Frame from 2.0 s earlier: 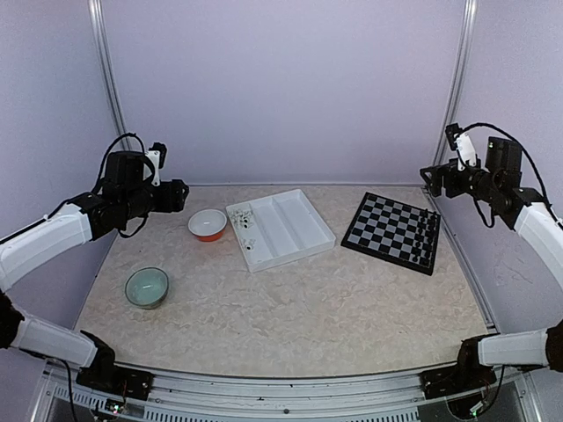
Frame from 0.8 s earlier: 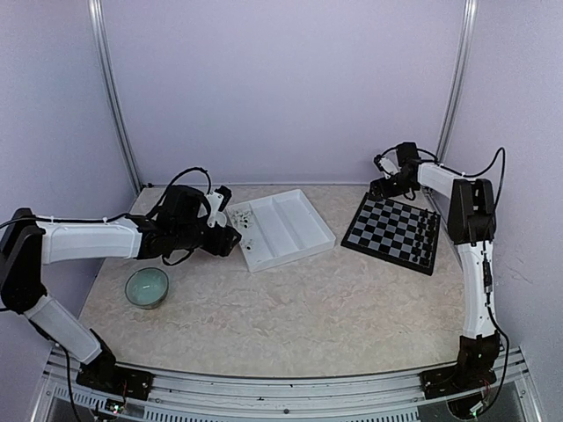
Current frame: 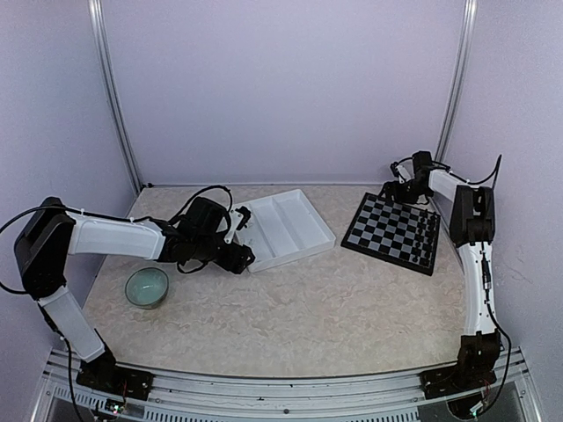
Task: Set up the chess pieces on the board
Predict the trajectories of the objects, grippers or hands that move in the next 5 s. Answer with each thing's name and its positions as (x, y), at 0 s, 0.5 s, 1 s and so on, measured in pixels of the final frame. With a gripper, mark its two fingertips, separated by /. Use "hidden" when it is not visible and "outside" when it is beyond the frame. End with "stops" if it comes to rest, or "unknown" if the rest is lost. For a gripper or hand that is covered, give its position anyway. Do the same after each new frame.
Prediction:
chessboard with black pieces: (393, 232) (392, 237) (392, 263) (392, 288) (392, 305) (391, 315) stops
white divided tray: (280, 229) (280, 229) (280, 229) (280, 229) (280, 229) (280, 229) (281, 232) (280, 244) (274, 266) stops
tall white chess piece: hidden hidden hidden hidden hidden (248, 244) hidden hidden hidden (268, 291) (268, 291)
tall white chess piece: hidden hidden hidden hidden hidden (246, 243) hidden hidden hidden (267, 293) (267, 293)
robot's left gripper: (232, 247)/(253, 259) (237, 244)/(259, 258) (237, 239)/(259, 252) (239, 236)/(262, 247) (240, 236)/(263, 246) (262, 224)/(285, 231) (253, 251)/(274, 259) (263, 270)/(281, 278) (279, 297)/(297, 307) (239, 245)/(255, 251) (225, 263)/(236, 267)
robot's right gripper: (379, 199)/(396, 201) (380, 206)/(394, 206) (383, 223)/(394, 223) (374, 251)/(384, 249) (358, 274)/(368, 267) (359, 251)/(368, 242) (367, 253)/(376, 243) (368, 254)/(377, 243) (368, 254)/(377, 243) (365, 245)/(372, 235) (364, 246)/(369, 237)

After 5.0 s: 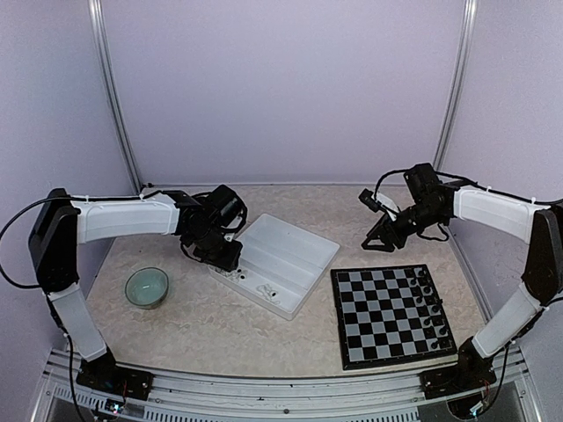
white chess piece: (230, 270) hidden hidden hidden hidden hidden hidden hidden hidden hidden (345, 294)
robot's left gripper: (225, 263)/(236, 267) (227, 272)/(236, 275) (232, 274)/(237, 275) (238, 265)/(241, 266) (300, 266)/(303, 268) (344, 285)/(346, 287) (348, 293)/(350, 295) (345, 291)/(348, 294) (343, 289)/(352, 297) (344, 292)/(353, 300) (331, 263)/(345, 276)
robot's right gripper: (364, 246)/(369, 237) (364, 248)/(369, 239) (364, 249)/(369, 240) (368, 248)/(374, 240) (396, 242)/(406, 232) (400, 237)/(410, 226) (400, 237)/(410, 226) (399, 238)/(410, 226) stops

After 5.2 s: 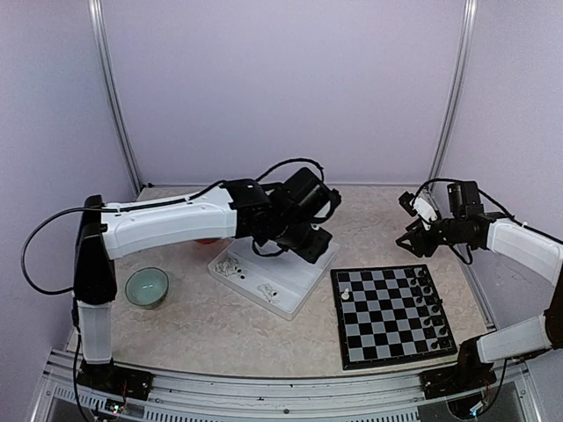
tall white chess piece: (268, 291) (268, 291) hidden hidden hidden hidden hidden (292, 259) (308, 256) (312, 259) (317, 259)
robot's left gripper: (309, 240)/(324, 249) (262, 264)/(272, 267) (270, 284)/(282, 286) (269, 293)/(281, 296) (266, 292)/(278, 295) (264, 294)/(273, 297) (259, 280)/(265, 284) (289, 269)/(294, 273) (304, 260)/(309, 266) (311, 262)/(316, 267) (309, 261)/(316, 269)
robot's right gripper: (397, 242)/(407, 230) (393, 245)/(403, 232) (392, 247)/(402, 233) (391, 247)/(400, 234) (390, 248)/(399, 234) (390, 249)/(399, 235) (385, 224)/(393, 212) (335, 222)/(338, 214) (315, 251)/(315, 245) (311, 255)/(310, 252) (311, 255)/(311, 254)

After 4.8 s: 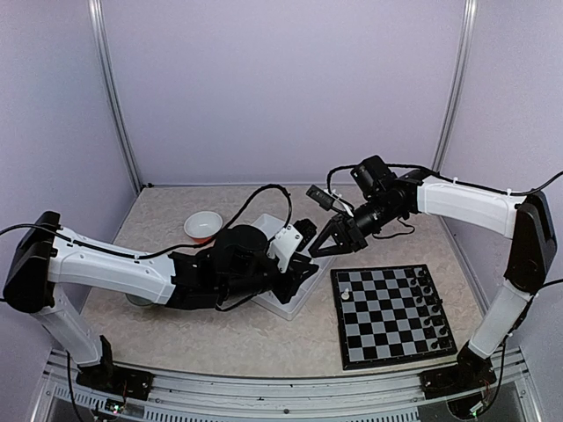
tall white chess piece: (312, 259) (325, 258) (351, 289) (352, 296) (348, 301) stops
robot's left gripper: (311, 262)/(316, 267) (299, 258)/(315, 273) (258, 198)/(280, 212) (241, 206)/(262, 217) (241, 207)/(261, 218) (241, 207)/(261, 218) (242, 209)/(262, 221) (242, 212)/(262, 224) (251, 233)/(268, 242) (258, 272)/(273, 277) (262, 274)/(277, 278)
robot's right gripper: (311, 255)/(311, 253) (323, 251)/(323, 249) (354, 291)/(354, 288) (352, 294)/(352, 291) (347, 300)/(347, 297) (346, 300)/(346, 297) (345, 302)/(346, 299) (347, 306)/(347, 299) (347, 293)/(347, 282) (350, 288)/(351, 277) (351, 287)/(352, 276)

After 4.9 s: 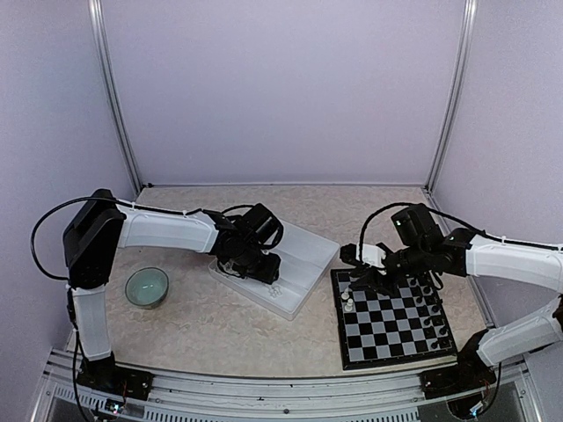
robot's left gripper: (262, 274)/(277, 278) (260, 272)/(277, 276) (260, 276)/(274, 279) (261, 282)/(273, 285) (260, 283)/(274, 286) (260, 282)/(272, 291) (243, 276)/(255, 287) (257, 278)/(270, 284) (263, 282)/(276, 285) (273, 289)/(282, 290) (261, 285)/(267, 285)
robot's right gripper: (351, 287)/(352, 276) (351, 287)/(352, 276) (351, 287)/(352, 276) (350, 288)/(351, 277) (349, 289)/(349, 278) (349, 289)/(349, 279) (351, 292)/(351, 282) (349, 294)/(349, 284) (348, 294)/(348, 284) (348, 295)/(348, 285) (340, 281)/(340, 272)

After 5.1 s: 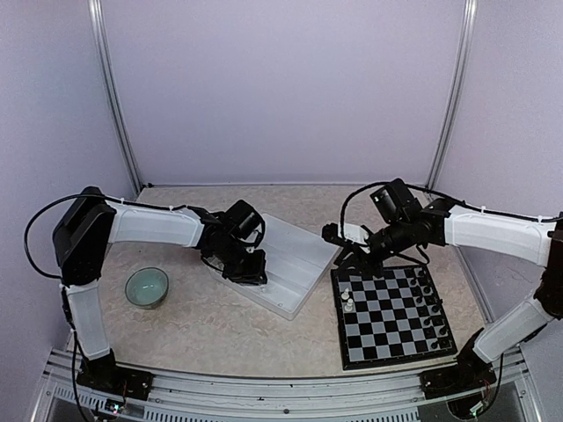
tall white chess piece: (263, 287) (273, 257) hidden hidden hidden (294, 234) (341, 282) (352, 302) (354, 310) (353, 314) (351, 315)
robot's left gripper: (260, 282)/(265, 282) (270, 255)/(275, 252) (276, 259)/(280, 255) (277, 261)/(281, 257) (277, 264)/(280, 259) (261, 243)/(270, 233) (237, 213)/(251, 214) (228, 216)/(242, 219) stops
robot's right gripper: (336, 274)/(336, 265) (285, 261)/(283, 248) (280, 265)/(278, 251) (281, 275)/(277, 261) (278, 266)/(277, 261) (295, 237)/(295, 233) (347, 283)/(347, 280) (358, 310)/(358, 307) (356, 311)/(356, 307) (354, 315)/(354, 312) (352, 317)/(352, 311)

